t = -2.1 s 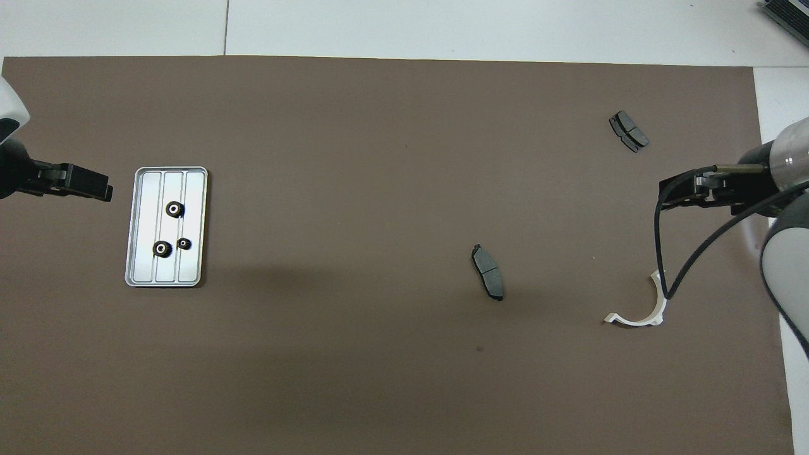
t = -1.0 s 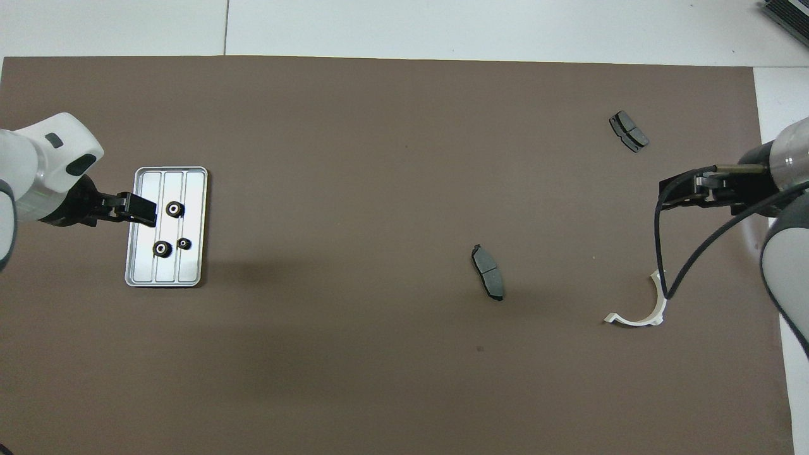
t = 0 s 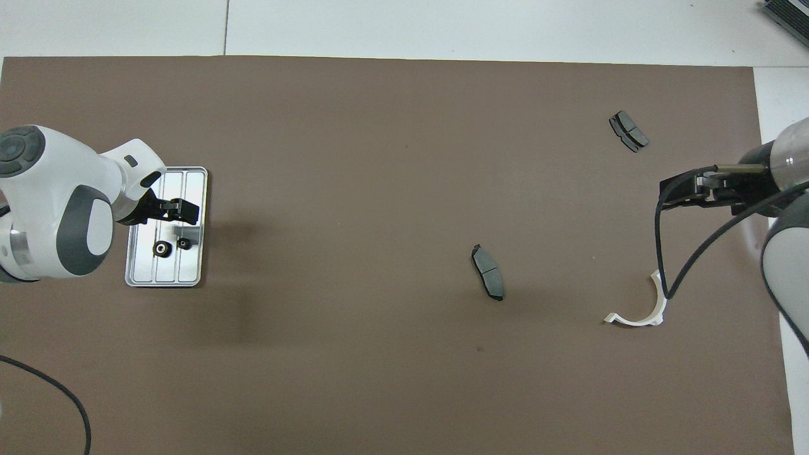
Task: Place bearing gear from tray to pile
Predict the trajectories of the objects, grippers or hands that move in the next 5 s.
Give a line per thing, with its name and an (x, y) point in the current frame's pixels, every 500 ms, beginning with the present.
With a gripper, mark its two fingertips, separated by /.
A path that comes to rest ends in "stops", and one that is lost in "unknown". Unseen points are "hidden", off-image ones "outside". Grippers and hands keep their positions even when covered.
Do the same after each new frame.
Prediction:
large black bearing gear: (174, 209) (174, 209) (174, 209) (174, 209) (175, 209) (176, 208) (189, 194) (248, 179) (316, 191) hidden (365, 239)
robot's left gripper: (190, 215)/(149, 216) (189, 213)/(155, 213) (185, 209)/(155, 209) (180, 206)/(152, 207) (180, 206)/(157, 207) (178, 206)/(161, 207) (185, 195)/(167, 196) (241, 177)/(224, 181) (340, 207)/(325, 214) (383, 229)/(360, 238) (348, 197)/(313, 216)
robot's right gripper: (734, 205)/(666, 201) (734, 205)/(666, 201) (734, 205)/(666, 201) (734, 205)/(666, 201) (734, 205)/(666, 201) (734, 205)/(666, 201) (734, 205)/(666, 201) (734, 205)/(666, 201) (734, 205)/(666, 201) (733, 204)/(665, 200) (686, 200)/(622, 197)

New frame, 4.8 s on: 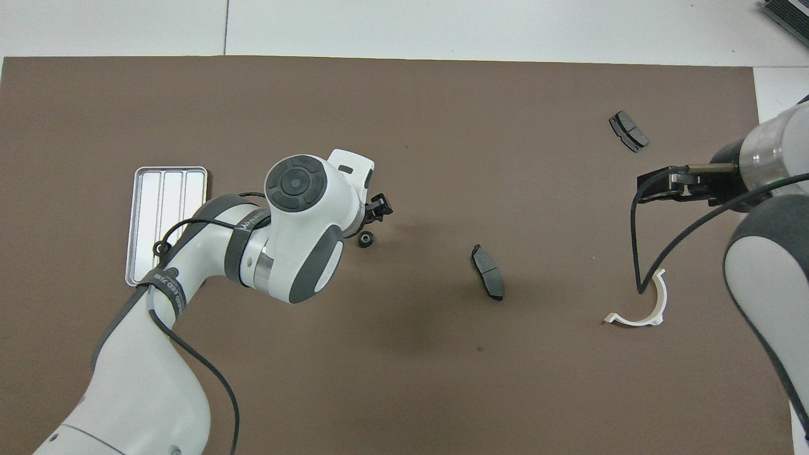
small black bearing gear: hidden hidden (183, 244) (183, 244) (183, 244) (183, 244) (183, 244) (182, 236) (175, 219) hidden hidden
robot's left gripper: (378, 215)/(340, 233) (267, 186)/(234, 200) (207, 205)/(175, 211) (196, 225)/(168, 231) (197, 234)/(171, 240) (195, 238)/(174, 243) (192, 240)/(176, 244) (188, 241)/(177, 243) (181, 223)/(169, 225) (172, 206)/(159, 209) (257, 210)/(245, 215)
robot's right gripper: (711, 196)/(645, 194) (604, 202)/(544, 201) (488, 210)/(436, 208) (431, 226)/(384, 226) (405, 230)/(361, 227) (397, 232)/(354, 230) (393, 234)/(358, 232) (386, 233)/(364, 231) (384, 230)/(368, 230) (429, 203)/(412, 201) (527, 223)/(509, 223)

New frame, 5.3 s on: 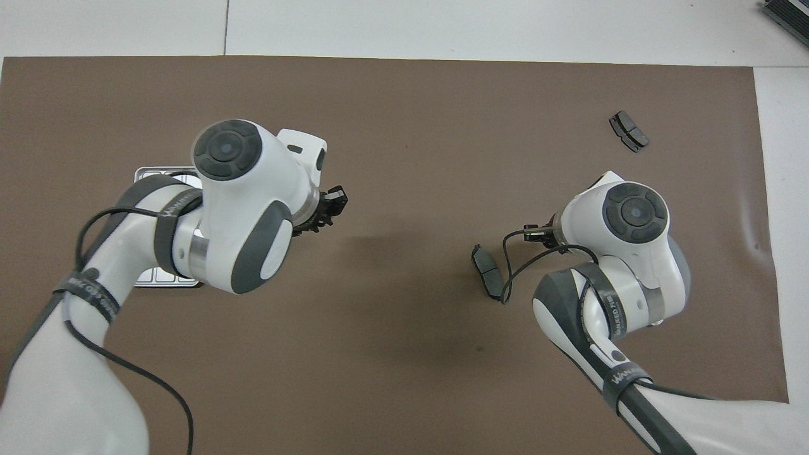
large black bearing gear: hidden (162, 249) hidden (162, 249) (162, 249) (162, 249) (162, 249) (162, 249) (164, 249) (163, 243) (163, 222)
robot's left gripper: (327, 217)/(316, 223) (377, 230)/(364, 237) (374, 214)/(341, 235) (248, 197)/(208, 214) (163, 209)/(123, 217) (158, 216)/(123, 222) (166, 232)/(134, 238) (171, 244)/(143, 249) (167, 246)/(146, 250) (164, 246)/(148, 249) (153, 217)/(136, 221)
robot's right gripper: (561, 233)/(544, 233) (619, 231)/(602, 232) (630, 226)/(613, 227) (632, 219)/(587, 222) (523, 233)/(478, 229) (441, 237)/(396, 231) (404, 227)/(367, 222) (388, 234)/(359, 231) (382, 235)/(361, 233) (378, 235)/(367, 234) (402, 214)/(391, 213)

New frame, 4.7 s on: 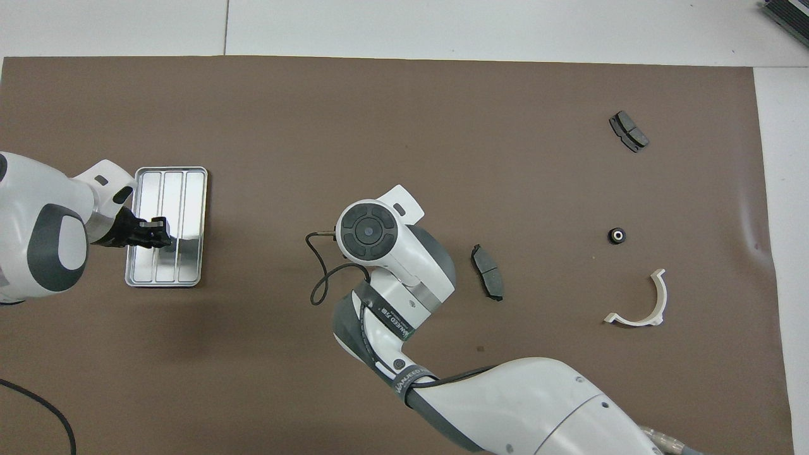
large black bearing gear: (163, 240) (163, 211) hidden hidden hidden (365, 253) (365, 253) (365, 253) hidden hidden hidden
robot's left gripper: (163, 238)/(147, 241) (163, 212)/(145, 216) (267, 221)/(249, 228) (356, 241)/(340, 249) (379, 235)/(345, 251) (285, 176)/(247, 196) (152, 163)/(104, 175) (106, 178)/(41, 183) (119, 197)/(47, 199) (119, 200)/(50, 203) (55, 198)/outside
robot's right gripper: (379, 235)/(368, 234) (435, 204)/(424, 203) (520, 189)/(509, 188) (556, 168)/(545, 167) (562, 159)/(546, 158) (572, 157)/(531, 155) (491, 190)/(445, 185) (420, 227)/(374, 222) (397, 233)/(353, 230) (387, 244)/(348, 242) (380, 249)/(350, 248)

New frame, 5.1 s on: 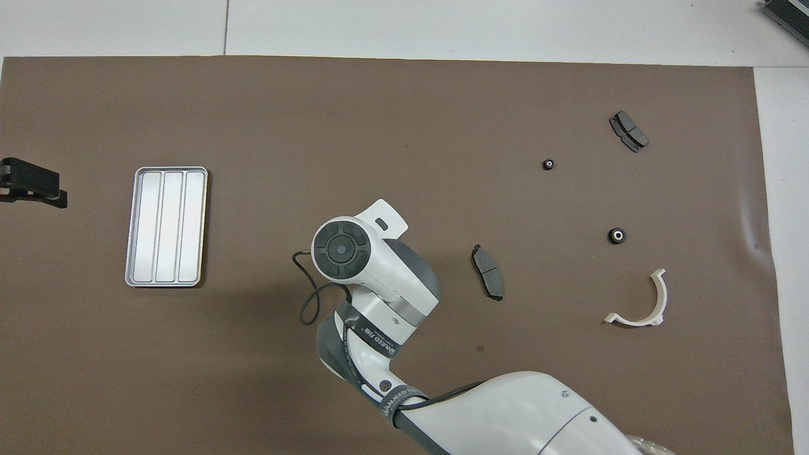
robot's right gripper: (380, 250)/(351, 249) (376, 251)/(358, 251) (375, 252)/(359, 251) (434, 238)/(418, 237) (510, 247)/(493, 248) (551, 256)/(535, 257) (575, 253)/(546, 256) (620, 220)/(568, 222) (702, 184)/(638, 180) (751, 200)/(681, 192) (763, 215)/(692, 207)

